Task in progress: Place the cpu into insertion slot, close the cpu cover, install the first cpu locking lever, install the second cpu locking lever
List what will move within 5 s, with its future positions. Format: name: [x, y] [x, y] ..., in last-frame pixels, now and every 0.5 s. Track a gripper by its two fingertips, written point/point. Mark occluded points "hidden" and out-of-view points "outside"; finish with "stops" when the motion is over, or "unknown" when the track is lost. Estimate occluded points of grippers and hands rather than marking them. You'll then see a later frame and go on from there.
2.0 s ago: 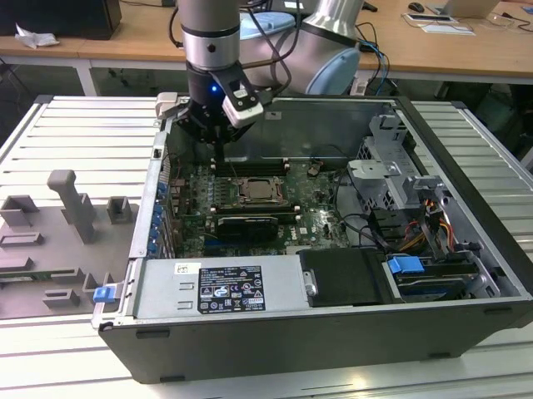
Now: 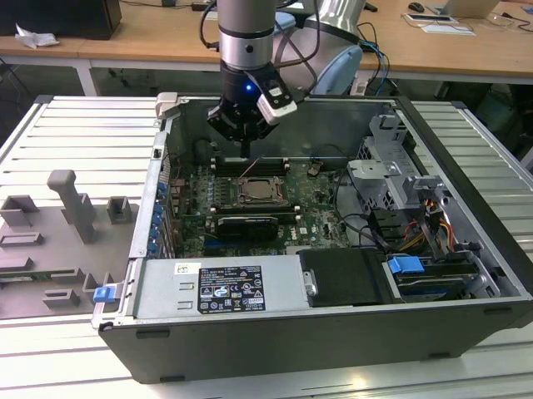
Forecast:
gripper: [246, 157]/[246, 157] [247, 155]/[247, 155] [248, 157]/[248, 157] [251, 160]/[251, 160] [255, 161]/[255, 161] [257, 162]/[257, 162] [263, 167]/[263, 167] [264, 168]/[264, 168] [264, 168]/[264, 168] stops

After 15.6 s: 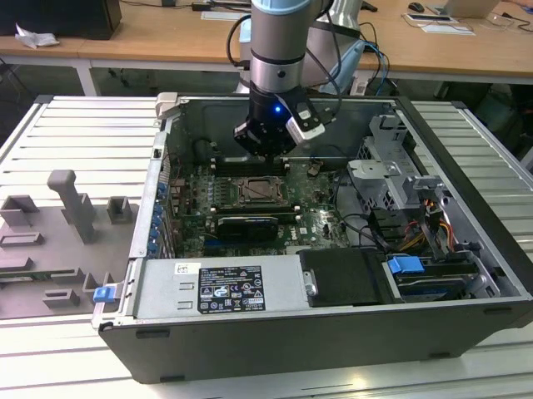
gripper: [268, 170]/[268, 170] [269, 170]/[269, 170] [269, 173]/[269, 173] [270, 179]/[270, 179] [271, 183]/[271, 183] [271, 186]/[271, 186] [271, 190]/[271, 190] [271, 193]/[271, 193] [268, 195]/[268, 195] [258, 196]/[258, 196] [254, 198]/[253, 198]

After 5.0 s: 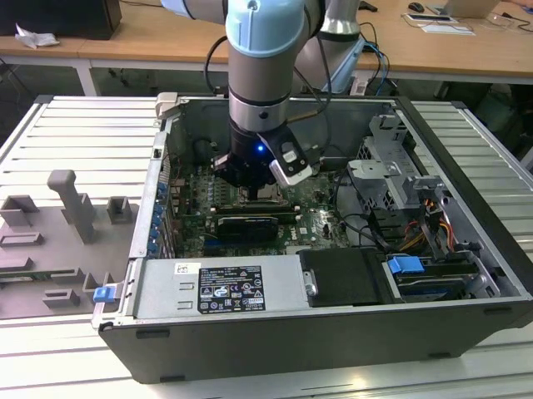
gripper: [254, 198]/[253, 198] [249, 200]/[248, 200] [249, 202]/[248, 202] [248, 202]/[248, 202] [244, 203]/[244, 203] [242, 204]/[242, 204] stops

